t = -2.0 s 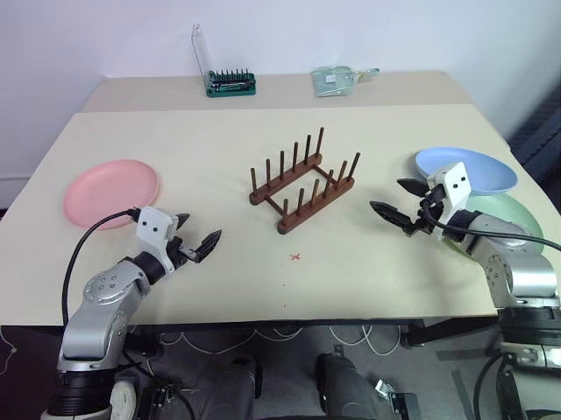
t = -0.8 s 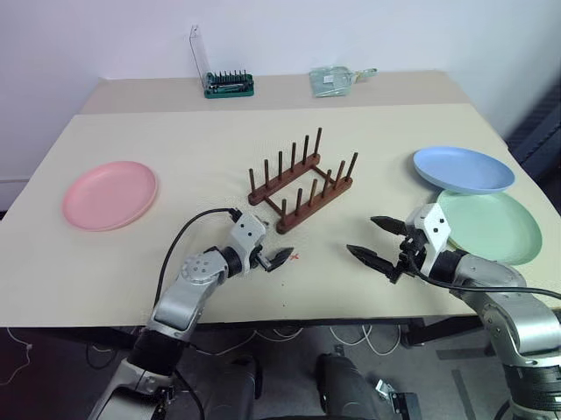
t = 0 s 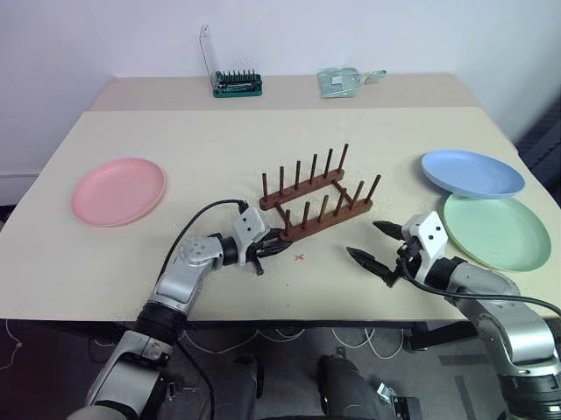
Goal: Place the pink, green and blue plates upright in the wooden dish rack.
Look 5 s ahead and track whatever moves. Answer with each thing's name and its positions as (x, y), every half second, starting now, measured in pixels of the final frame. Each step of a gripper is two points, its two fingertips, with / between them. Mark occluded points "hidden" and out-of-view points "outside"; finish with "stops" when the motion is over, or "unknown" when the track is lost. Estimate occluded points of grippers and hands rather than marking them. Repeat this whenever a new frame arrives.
wooden dish rack: (318, 198) (311, 200) (310, 189) (308, 178) (308, 173) stops
pink plate: (110, 195) (110, 195) (110, 195) (110, 195) (110, 195) (110, 195) (111, 195) (137, 174) (232, 88) (286, 92) (323, 81)
left gripper: (288, 231)/(293, 241) (264, 220)/(278, 251) (265, 212)/(275, 231) (265, 203)/(271, 211) (210, 188)/(216, 188) (72, 161)/(79, 154) (61, 218)/(77, 215) (86, 188)/(93, 188) (172, 89)/(177, 85) (224, 83)/(229, 80) (233, 138)/(248, 147)
right gripper: (346, 248)/(372, 222) (356, 243)/(378, 222) (355, 227)/(370, 213) (354, 210)/(363, 203) (347, 213)/(356, 201) (330, 237)/(346, 206) (322, 232)/(340, 199) (318, 224)/(335, 188) (286, 180)/(296, 137) (280, 164)/(282, 142) (315, 132)/(322, 117)

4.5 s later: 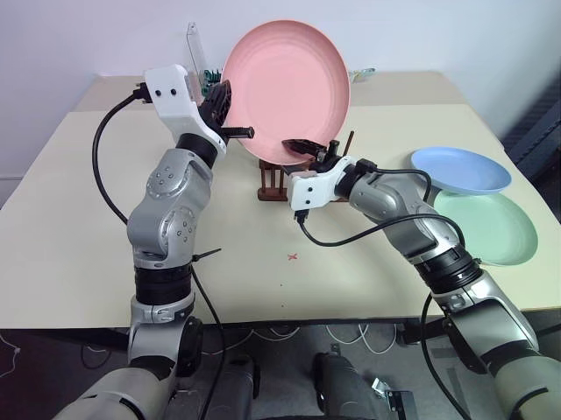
pink plate: (286, 92) (323, 81) (360, 70) (363, 95) (359, 119) (354, 144) stops
green plate: (488, 226) (488, 226) (488, 226) (488, 226) (488, 226) (488, 226) (488, 226) (478, 229) (452, 237) (441, 142) (367, 12)
blue plate: (464, 171) (464, 171) (464, 171) (464, 171) (464, 171) (464, 171) (464, 171) (460, 171) (451, 173) stops
left gripper: (224, 83)/(229, 80) (233, 138)/(248, 147) (243, 192)/(266, 215) (254, 208)/(279, 236) (257, 210)/(283, 238) (261, 212)/(287, 239) (269, 214)/(293, 243) (272, 217)/(295, 246) (273, 220)/(295, 250) (273, 222)/(295, 251) (271, 225)/(292, 253)
right gripper: (280, 164)/(282, 142) (315, 132)/(322, 117) (350, 101)/(362, 92) (371, 97)/(389, 90) (393, 90)/(419, 83) (415, 84)/(448, 77) (423, 200)/(454, 183) (427, 254)/(451, 237) (423, 264)/(436, 254) (435, 166)/(447, 159) (365, 0)/(375, 0)

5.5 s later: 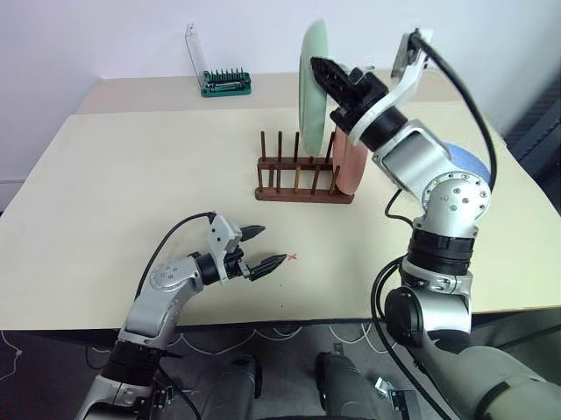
green plate: (313, 87) (311, 124) (310, 138) stops
blue plate: (447, 174) (447, 174) (447, 174) (447, 174) (447, 174) (454, 169) (464, 162) (458, 7) (255, 63) (266, 116) (268, 136)
left gripper: (266, 227)/(287, 255) (266, 224)/(288, 251) (265, 220)/(288, 248) (267, 220)/(291, 248) (270, 223)/(293, 251) (270, 223)/(293, 252) (270, 224)/(293, 253) (270, 224)/(293, 253) (241, 217)/(265, 242) (238, 215)/(263, 241) (227, 209)/(253, 232)
right gripper: (310, 59)/(321, 58) (307, 89)/(318, 88) (295, 90)/(310, 88) (336, 88)/(362, 79) (413, 104)/(455, 82) (429, 157)/(459, 138) (437, 182)/(449, 172) (445, 0)/(456, 0) (245, 61)/(260, 59) (255, 105)/(266, 102) (253, 108)/(273, 108)

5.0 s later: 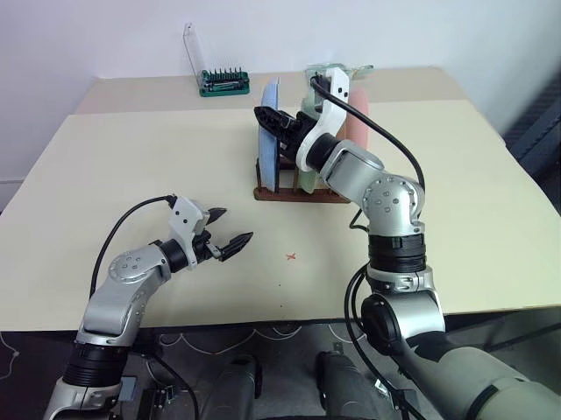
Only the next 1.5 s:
left gripper: (227, 209)/(253, 232) (227, 209)/(254, 233) (201, 213)/(230, 233) (188, 213)/(217, 233)
right gripper: (253, 108)/(273, 108) (252, 78)/(285, 76) (342, 164)/(372, 145) (392, 205)/(418, 178)

